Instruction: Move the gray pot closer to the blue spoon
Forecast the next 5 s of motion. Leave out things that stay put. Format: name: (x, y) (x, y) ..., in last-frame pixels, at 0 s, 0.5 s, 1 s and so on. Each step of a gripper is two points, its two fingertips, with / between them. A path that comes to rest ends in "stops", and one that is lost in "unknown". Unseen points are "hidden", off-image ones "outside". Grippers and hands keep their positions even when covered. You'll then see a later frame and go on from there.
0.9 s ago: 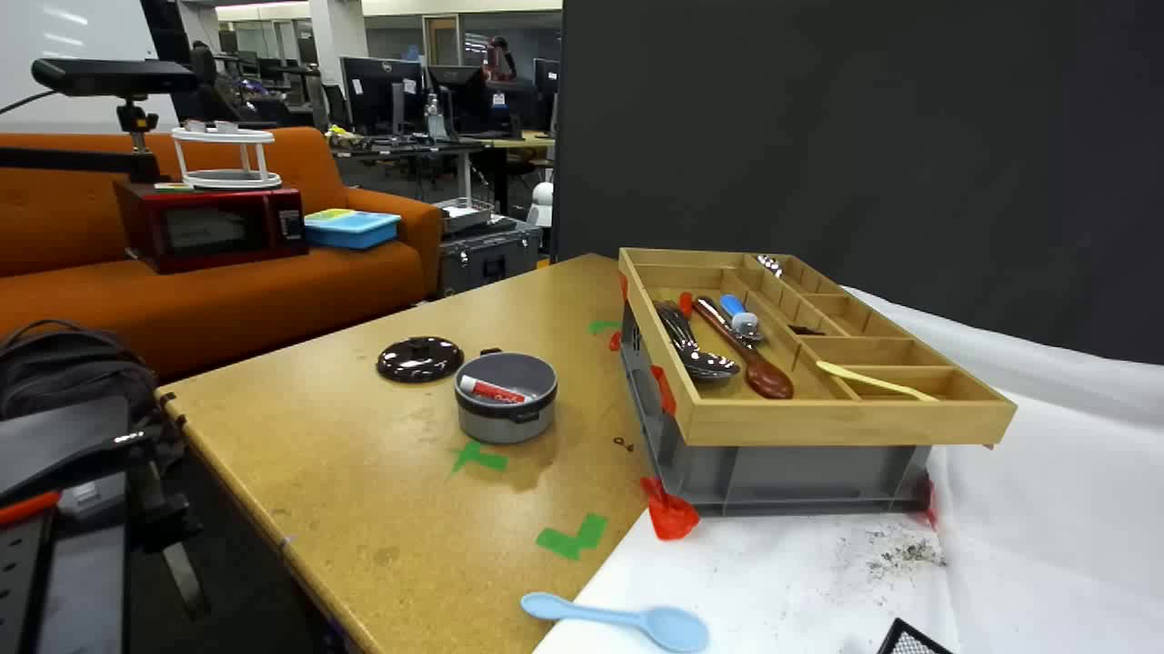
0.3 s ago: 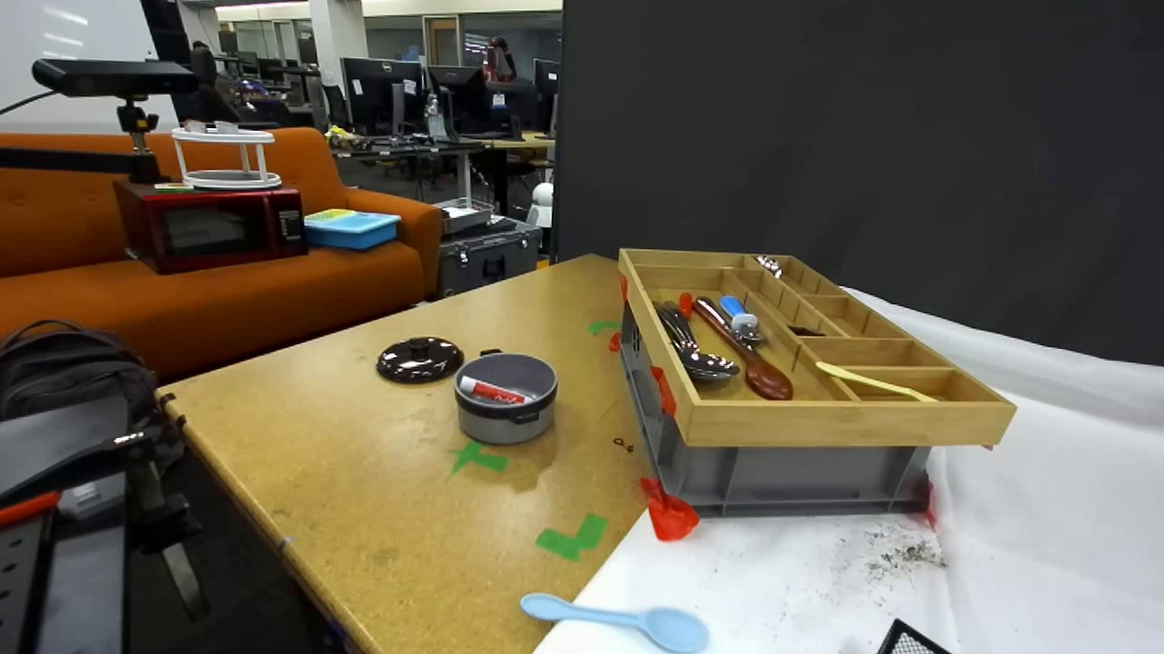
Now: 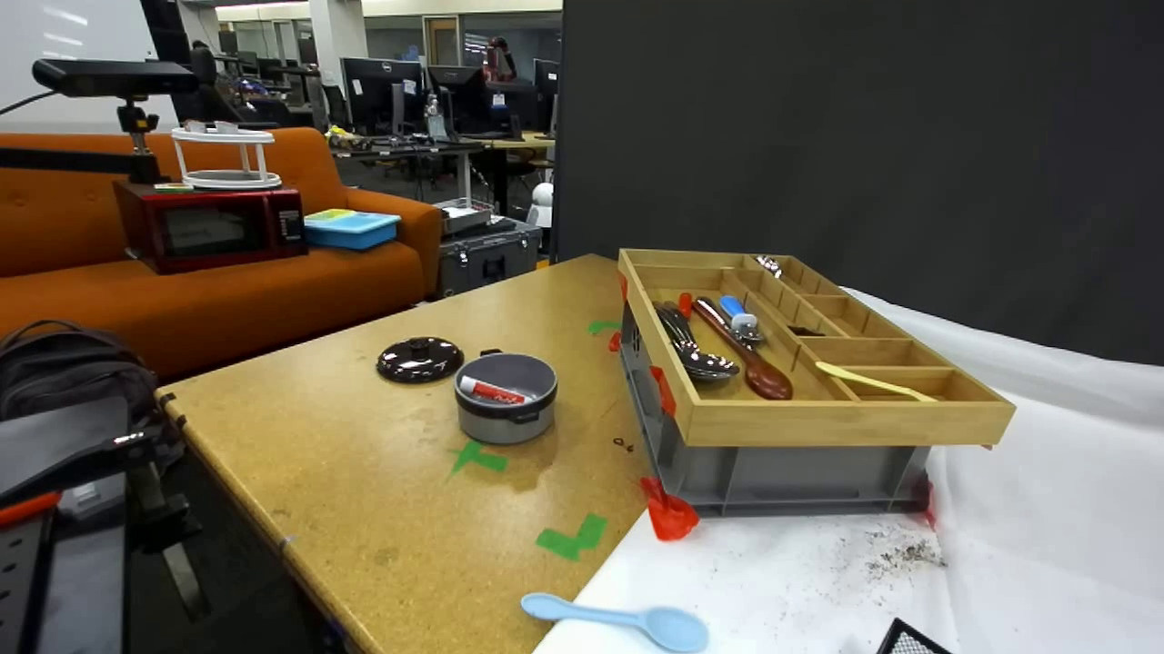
gray pot with black handles: (506, 396) (506, 396) (506, 396) (506, 396) (506, 396) (506, 396) (506, 396) (504, 397) (502, 398) (499, 405) (495, 434)
red and white marker: (495, 391) (495, 391) (495, 391) (495, 391) (495, 391) (495, 391) (495, 391) (494, 392) (492, 394) (491, 402) (490, 431)
gripper: outside (526, 63)/(460, 52) (540, 167)/(485, 154) (557, 195)/(504, 185) (547, 225)/(493, 212) (559, 297)/(506, 279) (556, 324)/(505, 307) (530, 355)/(506, 345) (507, 354)/(506, 354) (491, 376)/(491, 376) (470, 405)/(469, 405)

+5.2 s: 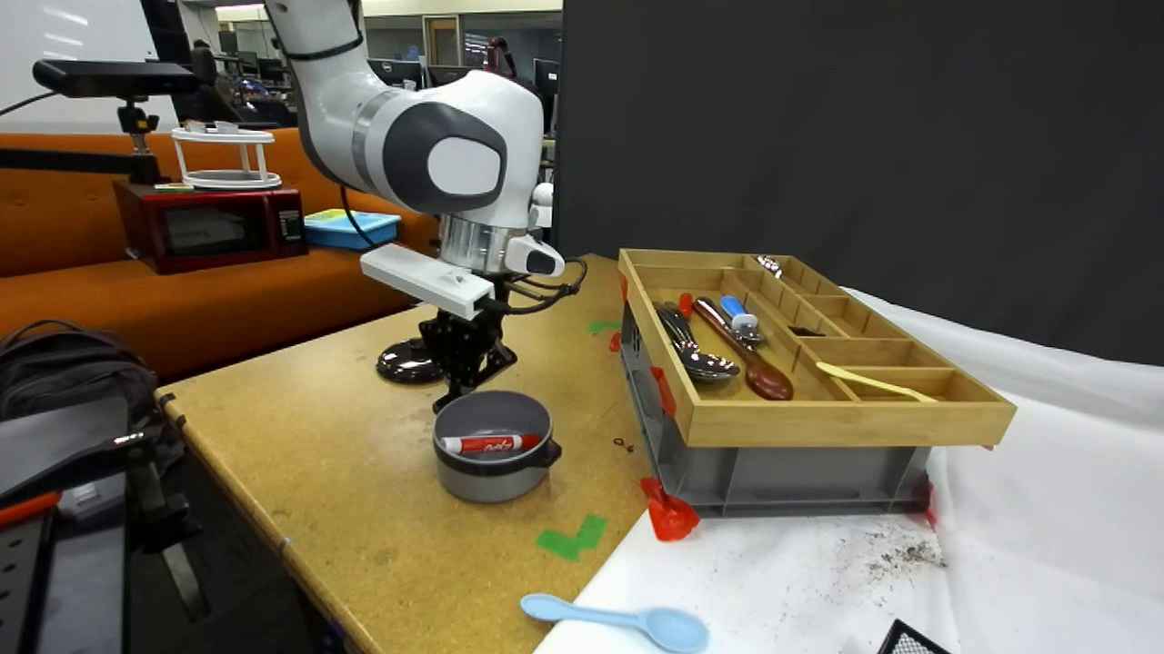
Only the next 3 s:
gripper: (457, 407)/(456, 407) (440, 404)/(439, 404) (433, 427)/(432, 426) (447, 366)/(446, 365) (491, 284)/(478, 281) (528, 219)/(474, 211) (545, 193)/(471, 185)

